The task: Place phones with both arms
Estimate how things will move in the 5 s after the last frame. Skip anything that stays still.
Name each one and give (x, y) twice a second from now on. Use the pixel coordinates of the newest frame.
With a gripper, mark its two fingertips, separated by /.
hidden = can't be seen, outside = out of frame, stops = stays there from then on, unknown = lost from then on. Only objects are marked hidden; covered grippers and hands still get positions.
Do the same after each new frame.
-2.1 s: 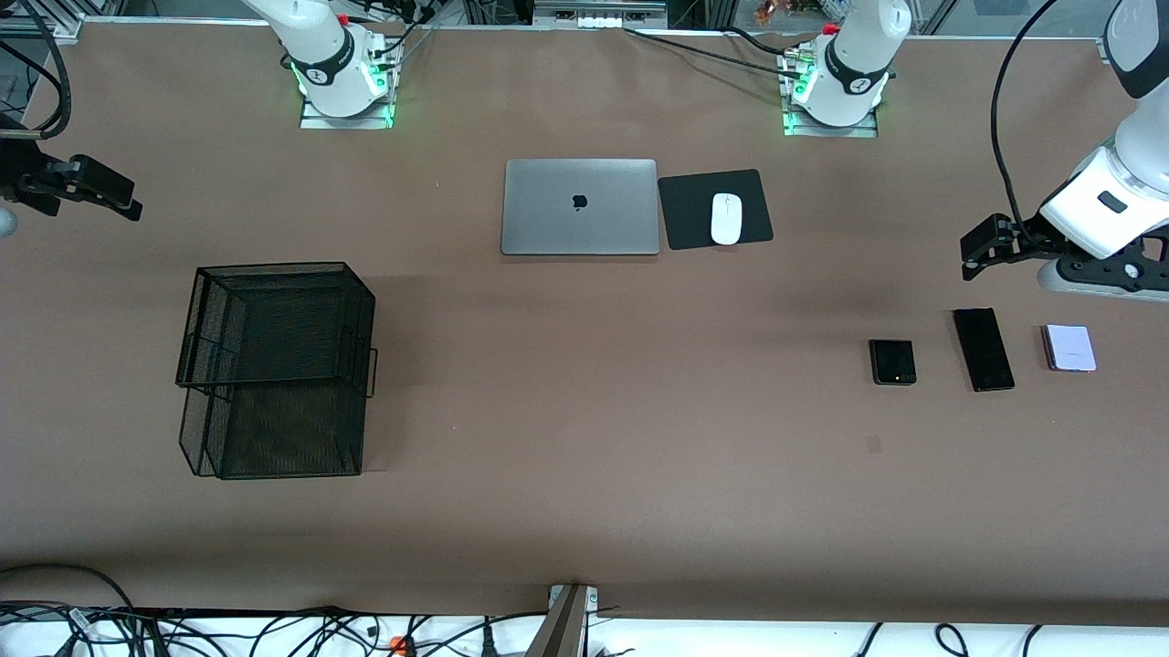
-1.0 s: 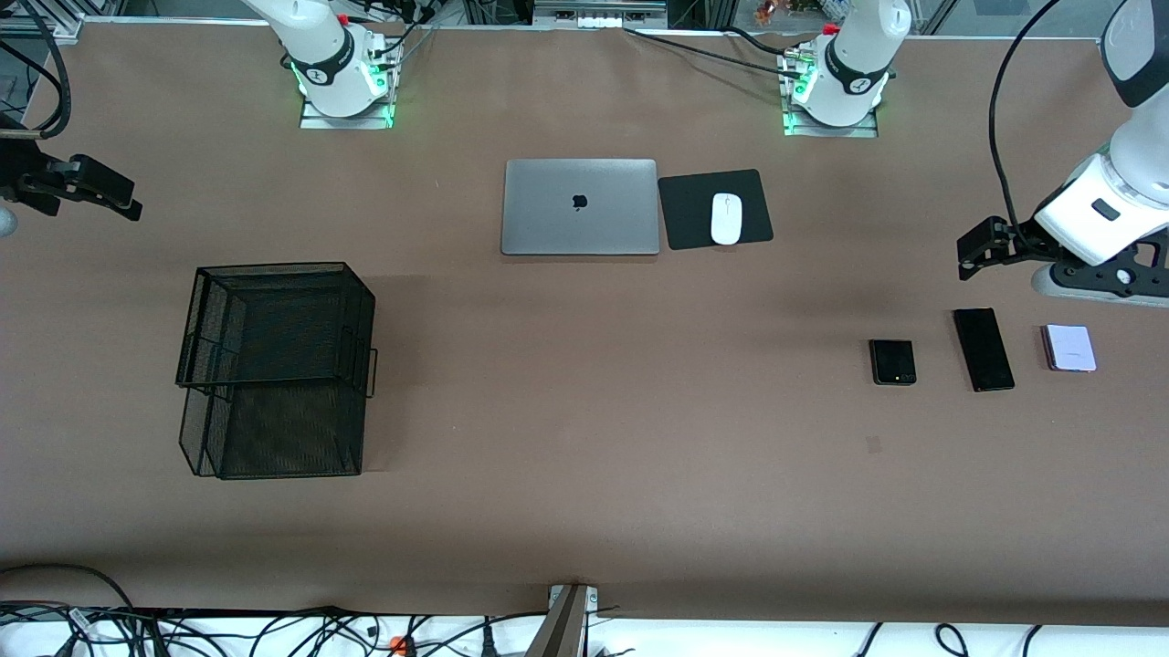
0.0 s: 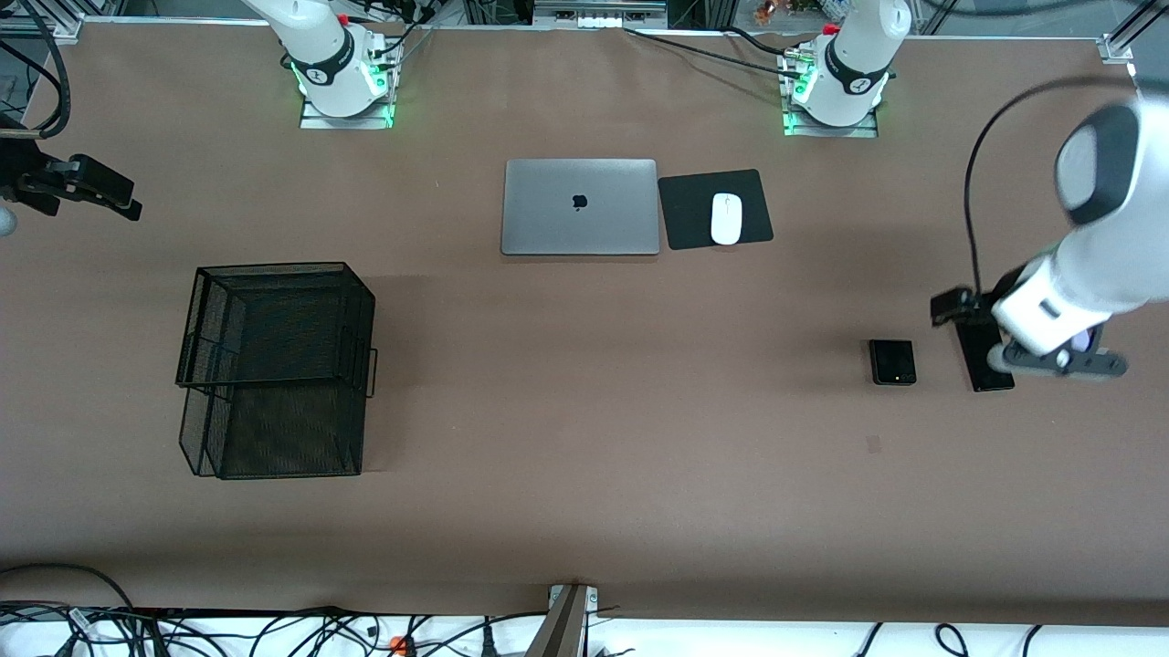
small black folded phone: (891, 361) (891, 361) (891, 361) (891, 361) (891, 361) (890, 368) (888, 378) hidden hidden hidden (605, 345)
robot's left gripper: (936, 321)/(1001, 327) (902, 377)/(956, 380) (882, 362)/(931, 364) (867, 355)/(914, 357) (867, 356)/(911, 358) (872, 364)/(910, 365) (863, 368)/(906, 375) (705, 341)/(749, 347) (591, 333)/(631, 336) (583, 337)/(622, 341) (582, 337)/(627, 341)
robot's right gripper: (60, 209)/(135, 214) (60, 209)/(135, 214) (61, 208)/(136, 212) (67, 204)/(141, 208) (75, 204)/(148, 207) (76, 204)/(148, 207) (76, 204)/(149, 207) (77, 205)/(150, 207) (85, 207)/(157, 208) (101, 209)/(170, 208) (109, 211)/(176, 210)

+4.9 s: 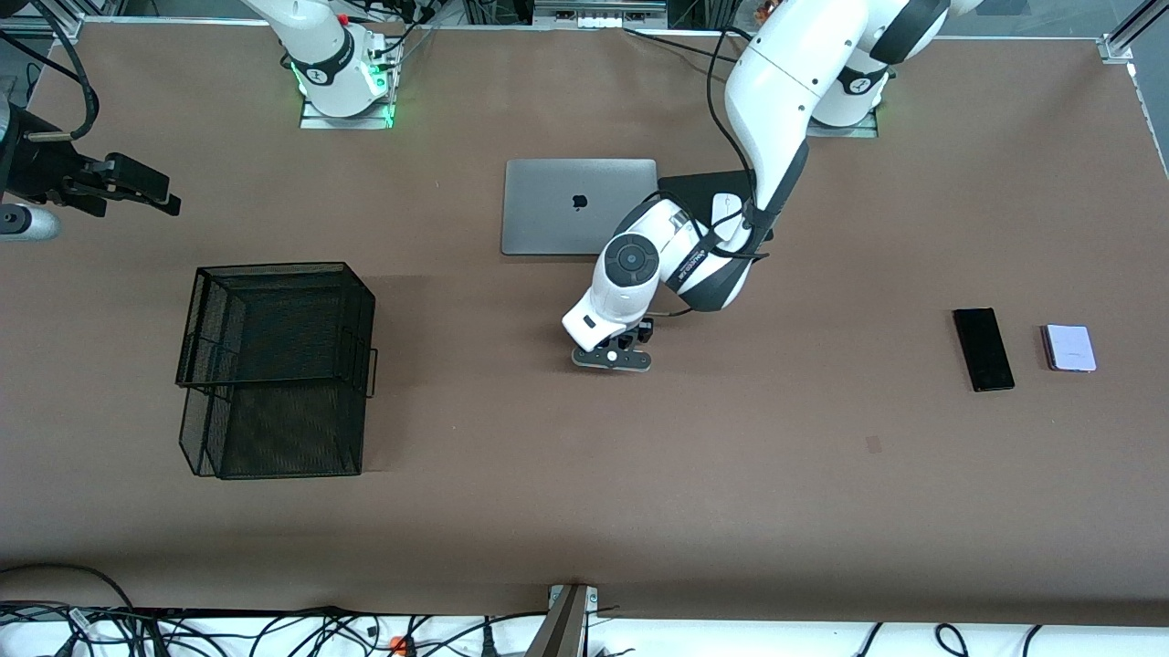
robot's left gripper: (585, 336)/(624, 340) (601, 346)/(651, 348) (737, 376)/(794, 370) (838, 356)/(903, 351) (920, 297)/(995, 298) (950, 301)/(1023, 303) (994, 314)/(1065, 316) (1013, 332)/(1075, 330) (999, 344)/(1053, 341) (991, 347)/(1042, 343) (976, 346)/(1021, 342)
robot's right gripper: (107, 211)/(175, 209) (113, 212)/(180, 210) (173, 226)/(237, 224) (341, 266)/(402, 275) (492, 293)/(546, 311) (554, 328)/(602, 346) (561, 343)/(605, 364) (580, 335)/(626, 350) stops

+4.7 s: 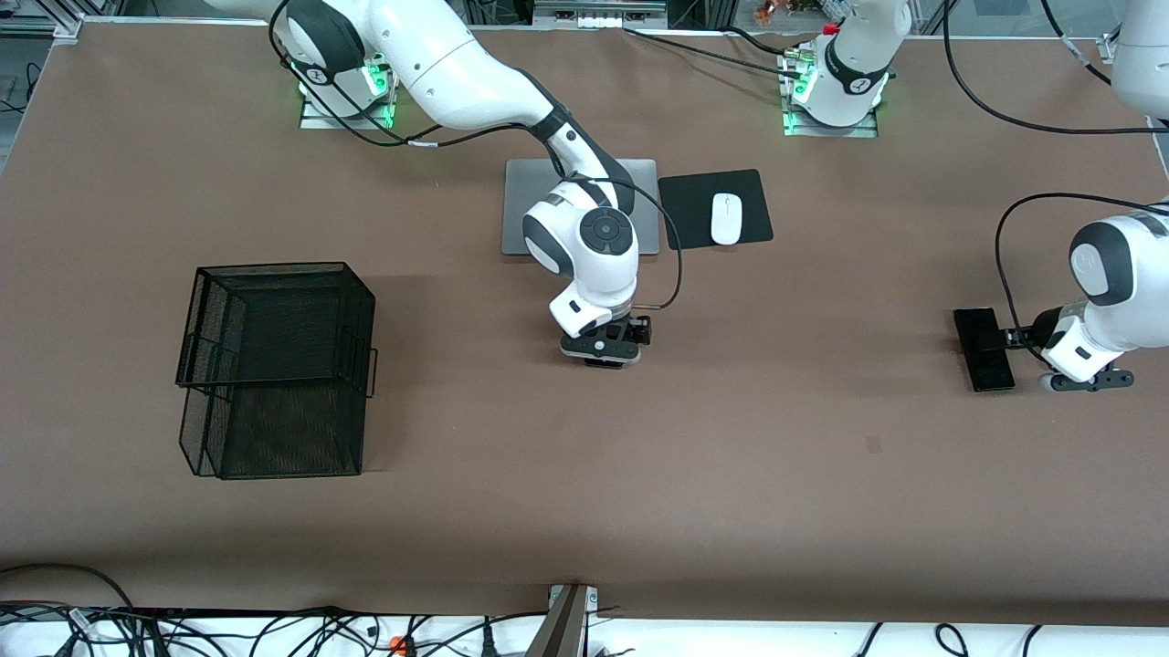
small black folded phone: (605, 345) (605, 345) (605, 345) (597, 350) (582, 359) (535, 376) (485, 394) hidden hidden (232, 344) (212, 340)
long black smartphone: (983, 349) (983, 349) (983, 349) (983, 349) (983, 350) (992, 351) (1002, 352) (936, 345) (860, 337) (728, 329) (625, 323)
robot's left gripper: (982, 345)/(1029, 342) (975, 348)/(1019, 344) (975, 349)/(1019, 344) (963, 352)/(1006, 347) (963, 354)/(999, 351) (964, 361)/(1000, 359) (980, 356)/(1019, 356) (959, 342)/(1006, 344) (831, 338)/(879, 345) (679, 336)/(723, 340) (605, 323)/(644, 322)
robot's right gripper: (583, 343)/(629, 350) (581, 345)/(627, 351) (586, 347)/(624, 352) (584, 350)/(623, 352) (556, 366)/(596, 367) (532, 376)/(575, 375) (469, 399)/(514, 395) (382, 387)/(431, 379) (267, 358)/(317, 350) (183, 332)/(232, 327) (189, 334)/(235, 331)

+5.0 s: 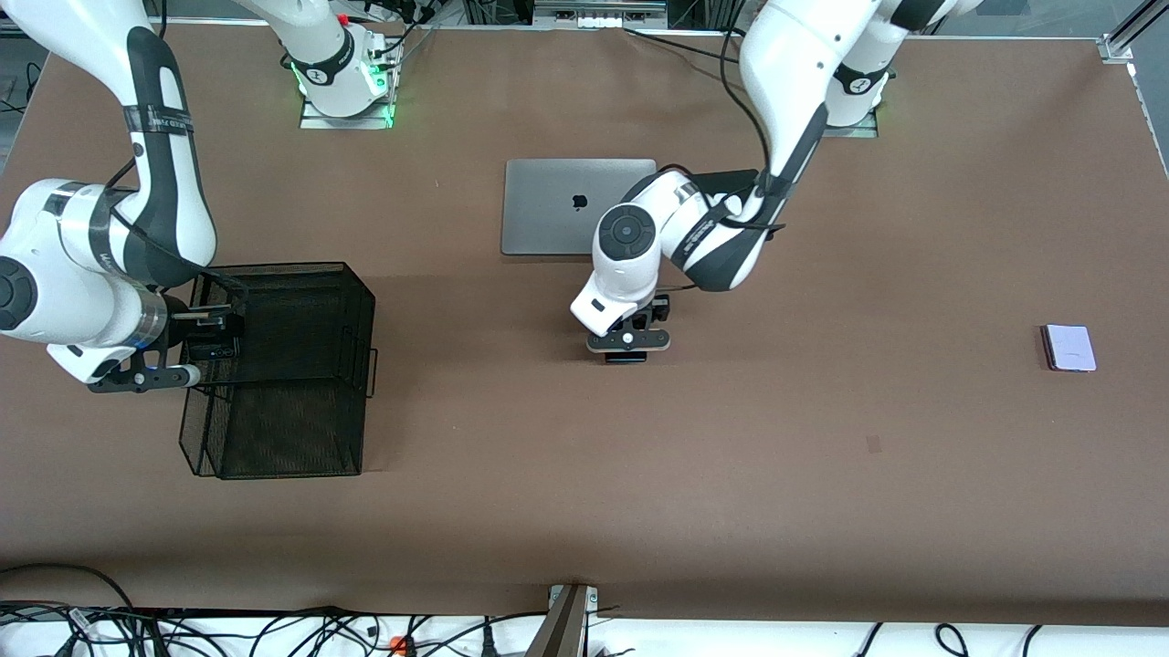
robot's left gripper: (604, 323)/(643, 322) (593, 326)/(630, 322) (585, 324)/(629, 320) (620, 328)/(670, 323) (774, 335)/(832, 333) (865, 352)/(928, 348) (978, 356)/(1043, 354) (1062, 347)/(1127, 352) (1084, 347)/(1143, 352) (1070, 356)/(1122, 362) (1053, 351)/(1099, 356)
robot's right gripper: (189, 334)/(236, 331) (194, 334)/(240, 336) (197, 339)/(242, 343) (196, 340)/(249, 347) (193, 328)/(247, 337) (207, 314)/(262, 325) (329, 311)/(380, 328) (396, 330)/(448, 342) (500, 322)/(551, 333) (546, 318)/(598, 324) (597, 321)/(647, 320)

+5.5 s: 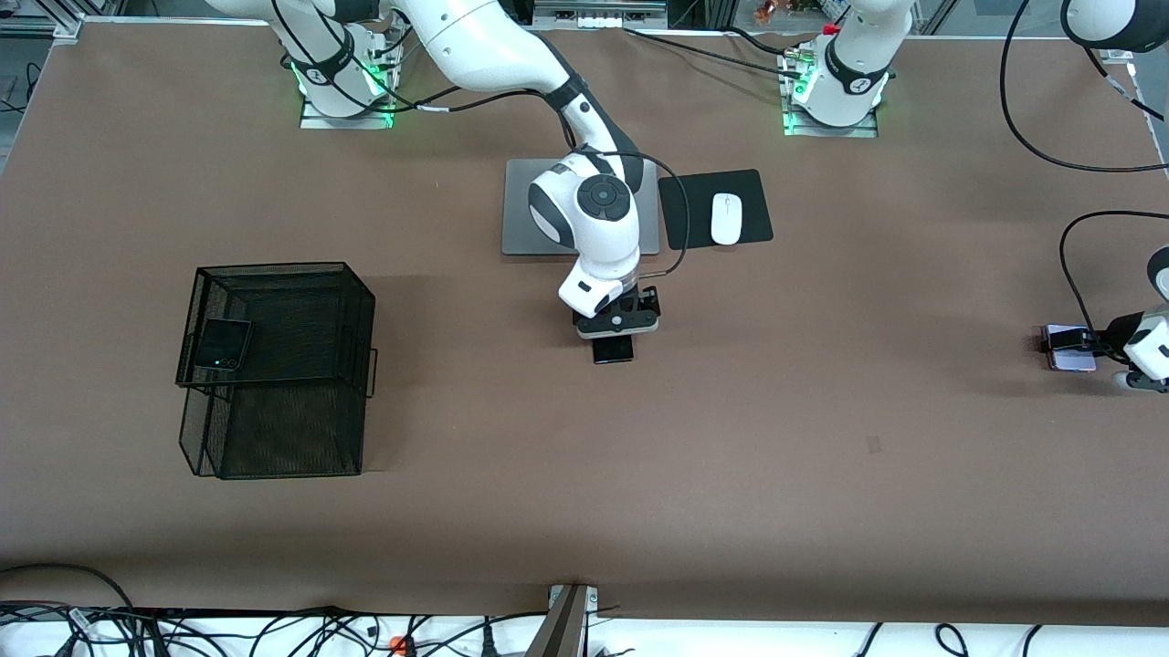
long black smartphone: (610, 321) (610, 321) (610, 321) (612, 321) (614, 321) (609, 320) (600, 324) (589, 331) (554, 347) (466, 344) (375, 326)
lavender folded phone: (1069, 347) (1069, 344) (1072, 335) (1068, 317) (1033, 310) (989, 309) (949, 306) (914, 302) (855, 288) (740, 298) (670, 308)
robot's left gripper: (1046, 347)/(1089, 352) (1049, 345)/(1086, 351) (1056, 336)/(1095, 345) (1043, 313)/(1090, 320) (1004, 304)/(1058, 315) (958, 302)/(1009, 318) (924, 299)/(974, 314) (887, 294)/(938, 309) (826, 282)/(879, 296) (714, 287)/(762, 303) (611, 322)/(653, 335)
robot's right gripper: (593, 332)/(640, 327) (590, 334)/(636, 326) (588, 331)/(634, 325) (588, 332)/(632, 327) (592, 331)/(630, 327) (589, 329)/(628, 325) (579, 324)/(617, 320) (569, 335)/(608, 331) (530, 350)/(572, 346) (450, 361)/(495, 355) (345, 340)/(393, 335)

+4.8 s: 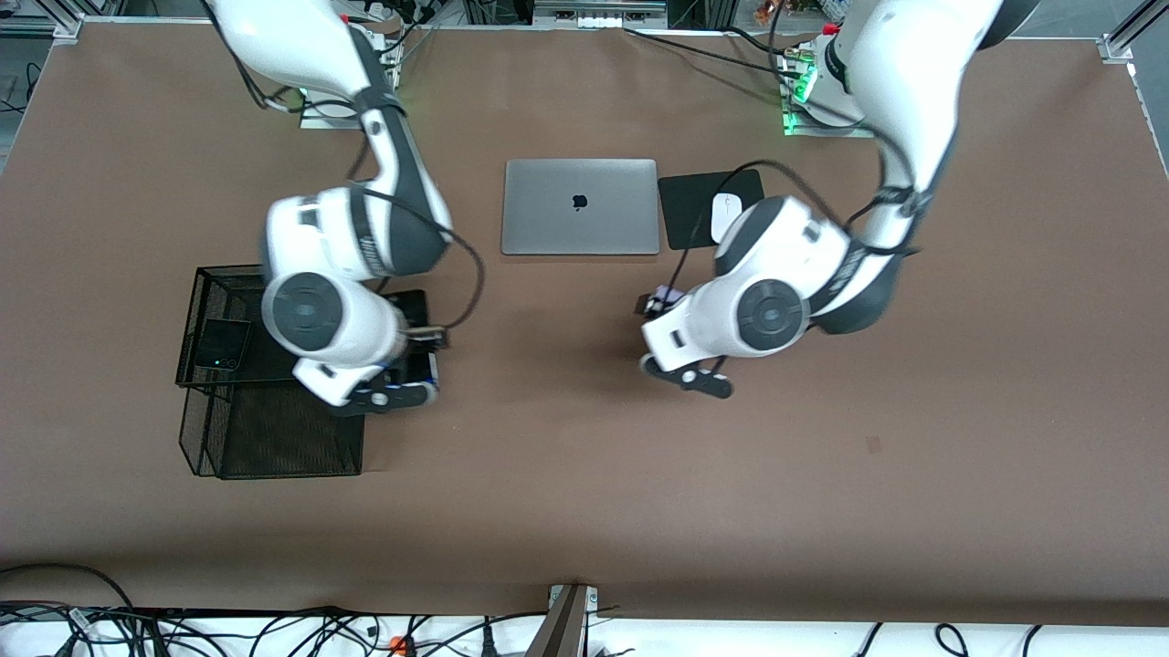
long black smartphone: (411, 339) (325, 307) (306, 303) (290, 311) (285, 321) (288, 326) (293, 335) stops
lavender folded phone: (670, 308) hidden hidden hidden (574, 319) stops
robot's left gripper: (649, 312)/(693, 327) (569, 327)/(610, 336) (557, 315)/(596, 320) (553, 318)/(596, 324) (590, 304)/(643, 308) (734, 285)/(798, 283) (881, 304)/(945, 308) (994, 277)/(1067, 287) (1010, 263)/(1080, 269) (986, 256)/(1063, 268) (987, 258)/(1064, 270)
robot's right gripper: (383, 352)/(430, 346) (302, 317)/(349, 315) (287, 309)/(332, 308) (271, 315)/(317, 316) (266, 324)/(312, 325) (267, 330)/(312, 332) (270, 342)/(315, 344) (269, 345)/(320, 348) (268, 346)/(322, 350) (283, 318)/(337, 327) (401, 297)/(456, 308)

